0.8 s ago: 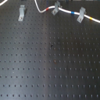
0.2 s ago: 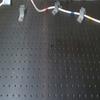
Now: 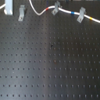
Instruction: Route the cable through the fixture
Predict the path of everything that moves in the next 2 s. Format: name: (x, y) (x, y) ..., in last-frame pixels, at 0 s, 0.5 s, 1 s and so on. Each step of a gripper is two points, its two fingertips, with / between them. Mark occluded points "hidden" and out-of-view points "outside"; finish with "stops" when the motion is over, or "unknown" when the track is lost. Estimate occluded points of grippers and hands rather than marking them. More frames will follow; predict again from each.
robot gripper: outside outside outside (16, 2)/(16, 0) (16, 5)/(15, 3)

